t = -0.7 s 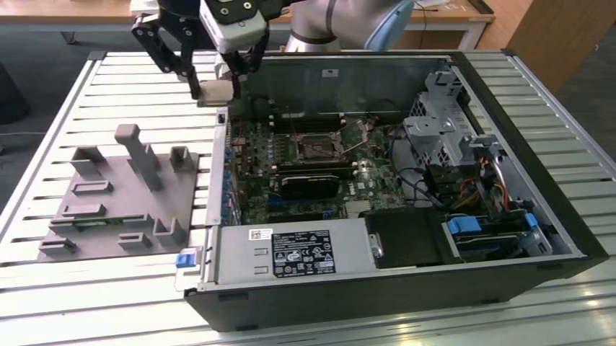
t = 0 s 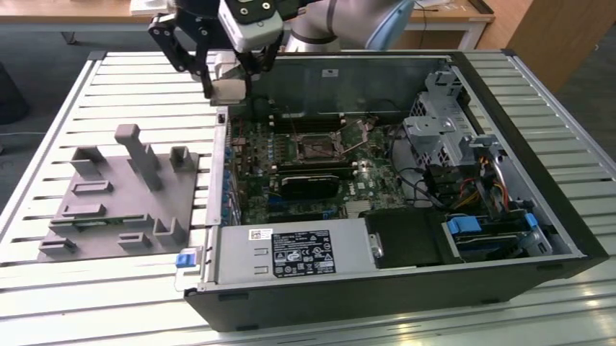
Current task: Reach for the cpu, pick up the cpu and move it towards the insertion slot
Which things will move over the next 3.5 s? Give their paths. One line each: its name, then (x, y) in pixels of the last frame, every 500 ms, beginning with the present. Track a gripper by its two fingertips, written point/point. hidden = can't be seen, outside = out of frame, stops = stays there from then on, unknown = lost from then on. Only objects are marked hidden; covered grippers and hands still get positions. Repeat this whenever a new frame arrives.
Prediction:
silver square CPU: (228, 91) (238, 90) (249, 89) (260, 88) (270, 88) (280, 86) (289, 85) (298, 84)
gripper: (253, 94)/(220, 94) (263, 93)/(230, 93) (273, 92)/(240, 92) (282, 91)/(250, 91) (291, 89)/(259, 89) (300, 88)/(269, 88) (309, 87)/(277, 87) (317, 86)/(286, 86)

